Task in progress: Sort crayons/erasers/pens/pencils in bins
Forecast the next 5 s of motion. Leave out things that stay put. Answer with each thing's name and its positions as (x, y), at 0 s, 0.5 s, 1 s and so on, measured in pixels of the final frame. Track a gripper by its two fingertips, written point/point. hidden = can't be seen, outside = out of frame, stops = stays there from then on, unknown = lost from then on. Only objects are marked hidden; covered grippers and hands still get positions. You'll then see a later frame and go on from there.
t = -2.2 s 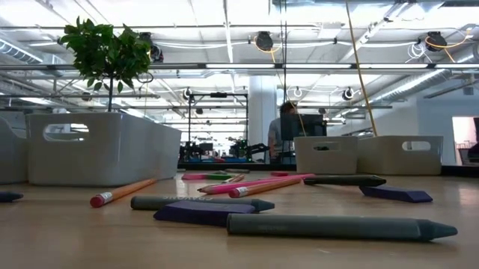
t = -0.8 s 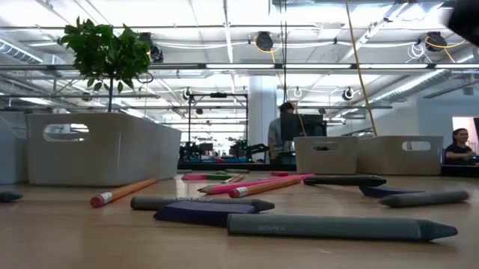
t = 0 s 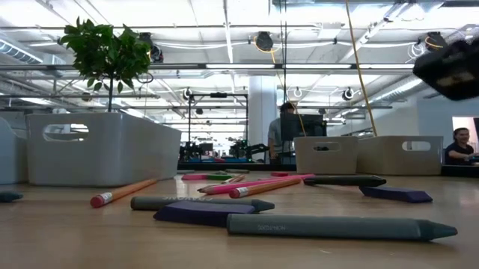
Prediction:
robot's left gripper: outside outside outside outside outside (133, 30)/(132, 20) (135, 31)/(133, 19) (151, 32)/(151, 21) (189, 33)/(193, 24) (200, 34)/(204, 25) (201, 33)/(206, 23)
robot's right gripper: outside outside outside outside outside outside outside (386, 120)/(387, 120) (384, 115)/(386, 114) (380, 144)/(381, 144) (385, 154)/(391, 152)

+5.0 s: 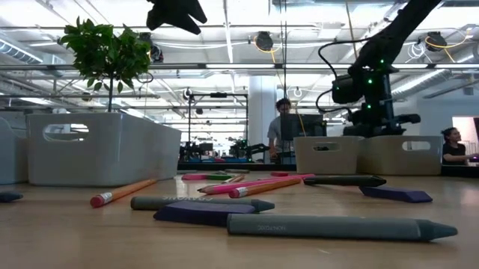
gray crayon: (341, 227) (341, 227) (341, 227) (341, 227) (341, 227) (341, 226) (341, 226) (356, 226) (432, 221) (449, 218) (440, 205)
robot's left gripper: (201, 33)/(206, 23) (201, 26)/(205, 14) (189, 22)/(192, 8) outside outside outside outside outside outside outside outside
robot's right gripper: (385, 154)/(391, 152) (357, 109)/(363, 109) (315, 57)/(316, 58) (302, 60)/(295, 71) (318, 64)/(293, 86) (340, 167)/(319, 163) (356, 227)/(336, 212) outside outside outside outside

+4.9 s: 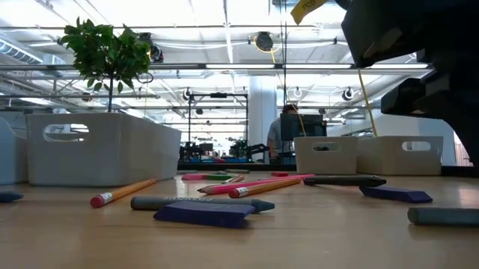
gray crayon: (449, 217) (403, 159) (358, 101) hidden hidden hidden hidden hidden hidden hidden hidden
robot's left gripper: outside outside (177, 5)/outside (198, 20)/(201, 9) (204, 21)/(208, 8) (200, 21)/(203, 9) (198, 13)/outside outside outside outside outside
robot's right gripper: outside (447, 179)/(445, 178) (348, 85)/(349, 85) (395, 130)/(396, 130) (388, 158)/(392, 157) (371, 137)/(377, 136) (313, 60)/(317, 64) (279, 21)/(279, 31) (222, 109)/(226, 114) (214, 175)/(218, 173) (253, 220)/(251, 214)

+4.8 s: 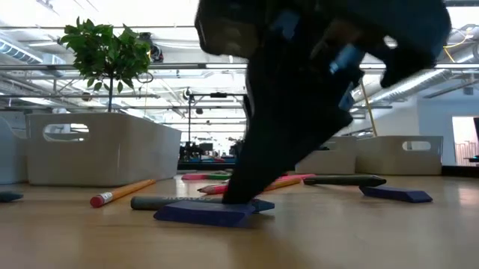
gray crayon: (202, 204) (201, 205) (320, 190) (390, 200) (390, 200) (343, 130) (296, 61) (338, 80) (379, 117) hidden hidden
robot's left gripper: outside outside outside outside outside outside outside outside outside (176, 14)/(179, 2) (182, 74)/(189, 68)
robot's right gripper: (241, 209)/(241, 204) (258, 222)/(257, 219) (347, 189)/(345, 188) (430, 218)/(421, 215) (441, 224)/(434, 222) (420, 185)/(417, 185) (310, 63)/(311, 65) (343, 77)/(345, 77) (391, 129)/(392, 129) (391, 151)/(396, 150) (343, 97)/(348, 99)

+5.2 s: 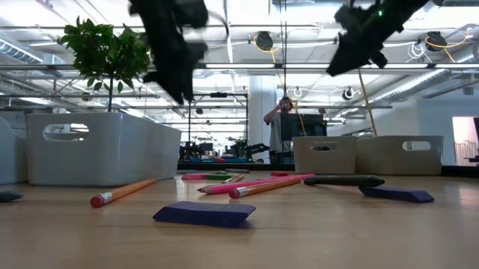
gray crayon: (183, 171) (183, 171) (183, 171) (182, 171) (184, 161) (187, 148) (214, 91) (241, 44) (264, 3) (276, 15) (302, 42)
robot's left gripper: (184, 109)/(192, 105) (184, 150)/(196, 150) (175, 165)/(184, 166) (170, 176)/(176, 177) (174, 178)/(175, 178) (182, 150)/(183, 150) (237, 66)/(238, 65) outside outside outside (195, 23)/(201, 10)
robot's right gripper: (327, 69)/(330, 72) (313, 49)/(315, 52) (307, 34)/(309, 38) (301, 21)/(303, 26) (298, 12)/(300, 17) (295, 8)/(297, 15) (265, 15)/(268, 24) outside outside outside (294, 39)/(295, 40)

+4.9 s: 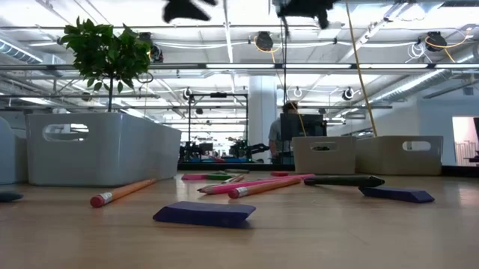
gray crayon: (285, 25) (367, 111) hidden hidden hidden hidden hidden hidden hidden hidden hidden
robot's left gripper: (208, 20)/(214, 5) (178, 27)/(185, 15) (177, 30)/(183, 19) (175, 31)/(182, 20) (175, 31)/(183, 19) (168, 31)/(175, 19) (166, 33)/(172, 21) (168, 35)/(176, 23) (175, 39)/(185, 26) (179, 36)/(188, 23) (176, 37)/(181, 23)
robot's right gripper: (280, 17)/(280, 18) (360, 109)/(361, 109) (385, 148)/(387, 148) (384, 155)/(391, 153) (333, 84)/(339, 86) (248, 40)/(255, 44) (223, 117)/(230, 119) (244, 168)/(252, 168) (247, 155)/(255, 155) (234, 149)/(244, 152) (214, 139)/(223, 143)

